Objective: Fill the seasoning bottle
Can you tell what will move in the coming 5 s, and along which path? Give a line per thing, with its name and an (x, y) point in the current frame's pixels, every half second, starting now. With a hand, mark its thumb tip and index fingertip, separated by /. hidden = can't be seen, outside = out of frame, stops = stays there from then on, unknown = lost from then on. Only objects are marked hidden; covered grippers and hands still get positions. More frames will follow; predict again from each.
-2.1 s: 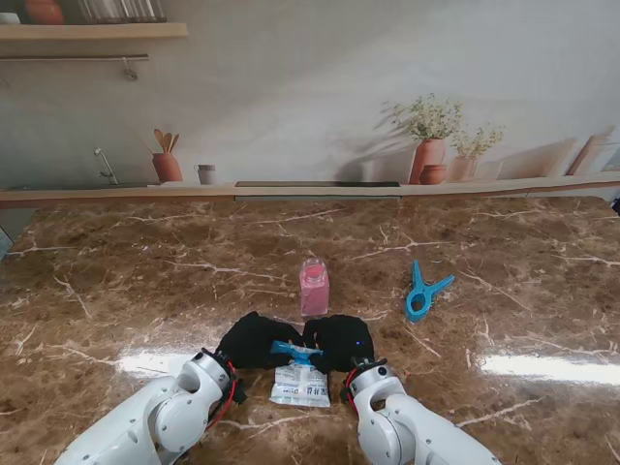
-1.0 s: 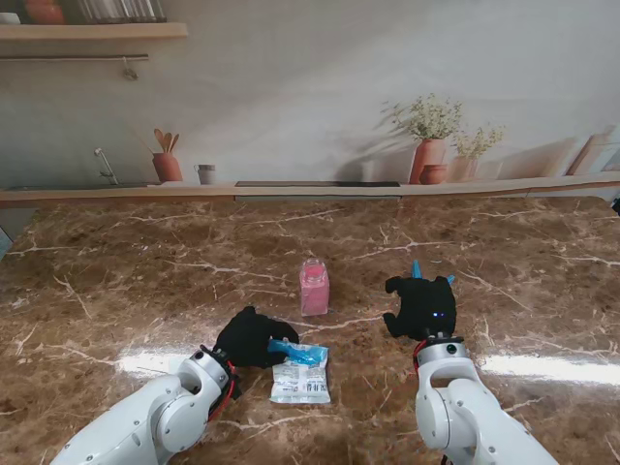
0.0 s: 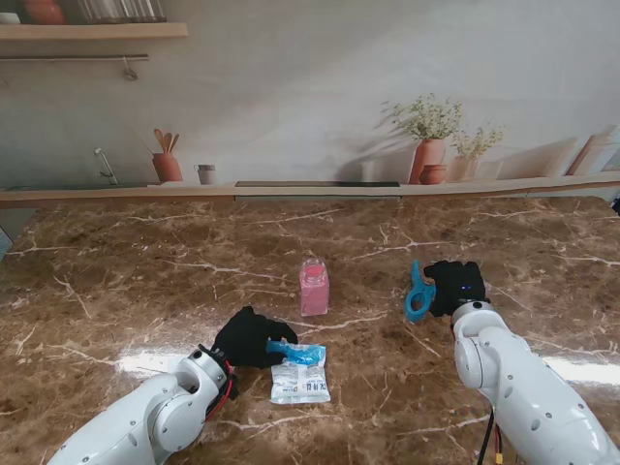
blue plastic clamp: (422, 293) (410, 295) (400, 294) (393, 278) (382, 267) (362, 262) (342, 257) (333, 258) (336, 262) stops
left hand: (285, 356)/(297, 342) (282, 356)/(293, 339) (280, 352)/(288, 332) (283, 332)/(284, 309) (289, 313)/(286, 290) (301, 294)/(295, 275) (313, 275)/(304, 260) (319, 264)/(312, 250) (319, 263)/(315, 247) (321, 261)/(317, 246) (326, 264)/(322, 249)
right hand: (431, 295)/(425, 272) (426, 301)/(421, 283) (421, 304)/(416, 289) (414, 291)/(410, 277) (403, 282)/(400, 268) (386, 281)/(381, 263) (368, 280)/(362, 257) (357, 285)/(362, 238) (356, 295)/(382, 211) (357, 295)/(379, 208) (355, 290)/(355, 210)

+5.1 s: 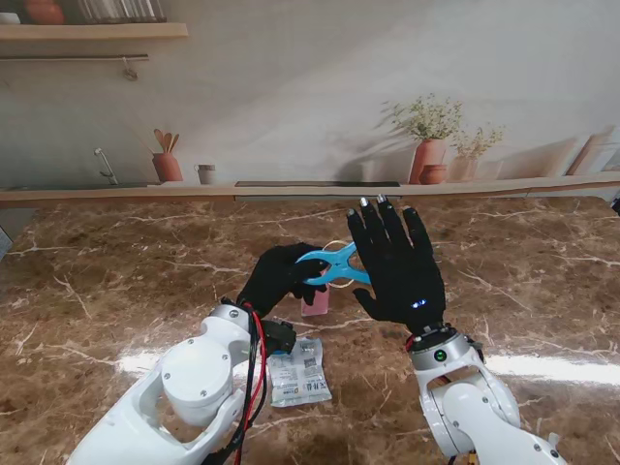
blue plastic clamp: (339, 264) (339, 264) (338, 265) (339, 267) (339, 268) (337, 268) (339, 269) (341, 270) (343, 271) (348, 273) (353, 275)
left hand: (326, 264)/(323, 249) (327, 265)/(324, 250) (327, 265)/(324, 251) (326, 266)/(324, 253) (326, 268)/(323, 255) (325, 268)/(323, 255) (326, 268)/(326, 254) (327, 268)/(329, 253) (328, 267)/(332, 252) (309, 272)/(312, 257) (289, 276)/(290, 262)
right hand: (355, 290)/(351, 210) (375, 286)/(356, 216) (374, 285)/(356, 217) (373, 281)/(360, 219) (368, 273)/(357, 221) (365, 277)/(344, 227) (366, 275)/(349, 230) (367, 273)/(354, 233) (368, 271)/(359, 236) (373, 274)/(366, 240) (378, 277)/(373, 243)

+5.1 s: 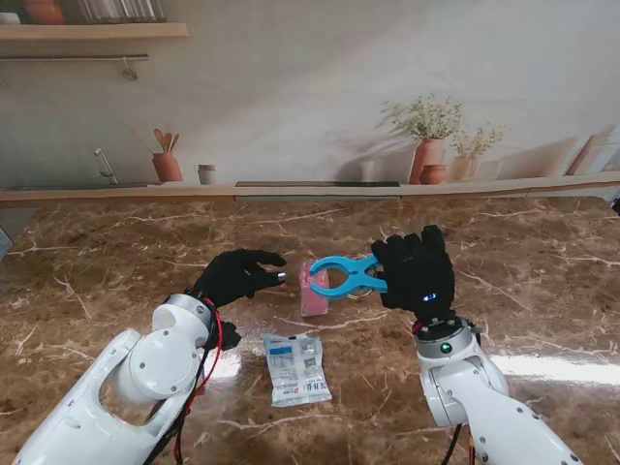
white and blue seasoning bag: (297, 373) (297, 373) (297, 373) (297, 373) (297, 374) (297, 375) (296, 375) (295, 374) (295, 372) (296, 359) (301, 361)
blue plastic clamp: (354, 275) (352, 280) (351, 281) (351, 282) (351, 282) (352, 282) (352, 281) (354, 283) (358, 289) (360, 309) (356, 318)
left hand: (285, 277)/(286, 264) (277, 308)/(279, 293) (278, 326)/(279, 314) (287, 341)/(282, 330) (289, 350)/(287, 336) (288, 358)/(292, 339) (283, 361)/(299, 340) (282, 359)/(303, 339) (286, 349)/(303, 337) (288, 335)/(305, 324) (293, 337)/(311, 326)
right hand: (379, 277)/(375, 244) (376, 280)/(372, 249) (375, 281)/(371, 250) (375, 282)/(371, 251) (375, 282)/(372, 251) (375, 282)/(372, 251) (376, 281)/(373, 250) (378, 283)/(375, 252) (382, 287)/(379, 259) (383, 306)/(377, 281) (381, 322)/(372, 291)

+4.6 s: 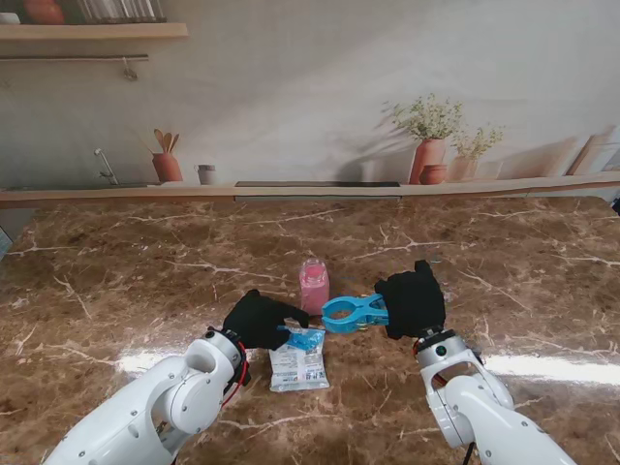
white and blue seasoning bag: (298, 359) (301, 361) (304, 363) (306, 364) (307, 366) (308, 367) stops
blue plastic clamp: (359, 313) (355, 320) (355, 322) (350, 332) (346, 340) (343, 343) (345, 342) (346, 340) stops
left hand: (290, 335)/(307, 325) (294, 337)/(312, 326) (296, 338)/(315, 328) (299, 339)/(316, 330) (301, 339)/(318, 331) (303, 340)/(321, 332) (305, 341)/(322, 334) (308, 343)/(323, 331) (311, 345)/(321, 319) (296, 324)/(297, 296) (283, 314)/(281, 286)
right hand: (384, 312)/(377, 285) (380, 325)/(370, 294) (379, 327)/(369, 295) (376, 340)/(365, 306) (372, 350)/(360, 315) (366, 357)/(355, 317) (362, 361)/(352, 315) (357, 357)/(350, 307) (352, 344)/(350, 293) (343, 322)/(346, 260) (340, 301)/(341, 235)

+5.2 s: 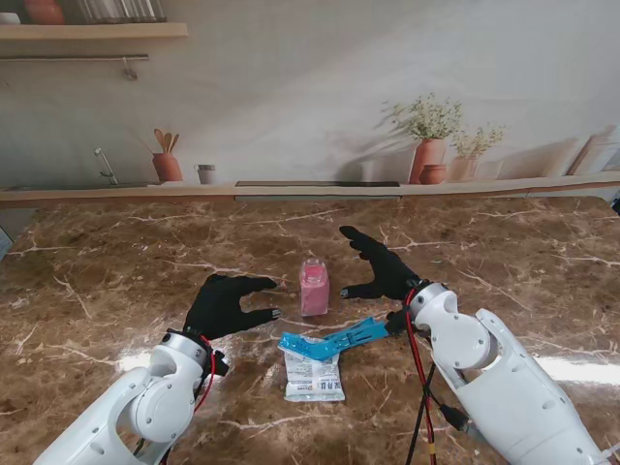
white and blue seasoning bag: (312, 369) (311, 370) (309, 371) (309, 371) (309, 371) (304, 374) (302, 377) (301, 378) (300, 379) (302, 377) (304, 375)
blue plastic clamp: (349, 338) (347, 336) (343, 333) (342, 333) (342, 333) (335, 333) (330, 333) (329, 333) (326, 332) (326, 329) (328, 327)
clear bottle with pink powder: (314, 288) (314, 288) (314, 288) (314, 288) (314, 288) (314, 288) (314, 288) (314, 288) (315, 289) (319, 283) (330, 275)
left hand: (280, 313)/(277, 285) (275, 314)/(271, 287) (271, 315)/(268, 288) (272, 316)/(269, 288) (271, 317)/(269, 289) (270, 317)/(267, 290) (270, 317)/(266, 290) (269, 316)/(265, 290) (267, 314)/(263, 288) stops
right hand: (341, 294)/(340, 229) (334, 294)/(325, 236) (329, 293)/(315, 243) (334, 284)/(321, 240) (336, 287)/(320, 244) (329, 296)/(309, 251) (324, 296)/(303, 253) (322, 297)/(298, 264) (317, 296)/(299, 267) (320, 290)/(308, 259) (329, 283)/(320, 252)

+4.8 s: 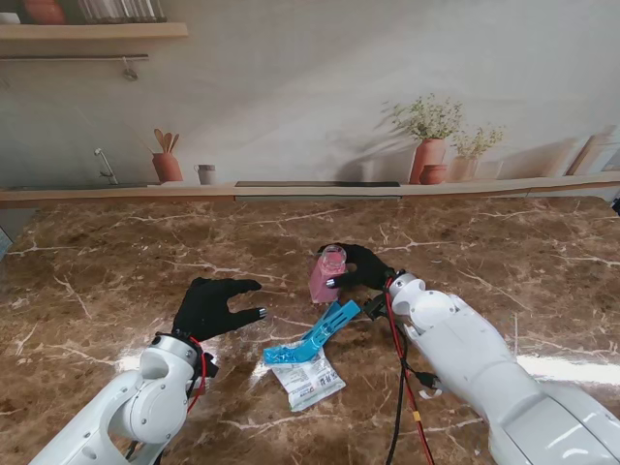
clear bottle with pink powder: (327, 275) (334, 275) (332, 277) (328, 281) (326, 284) (334, 281) (348, 275) (361, 269) stops
right hand: (326, 283)/(318, 252) (332, 283)/(324, 253) (331, 287)/(317, 250) (329, 292)/(310, 258) (326, 294)/(310, 265) (330, 291)/(321, 261) (340, 284)/(336, 253) (349, 278)/(350, 246) (344, 281)/(346, 250) stops

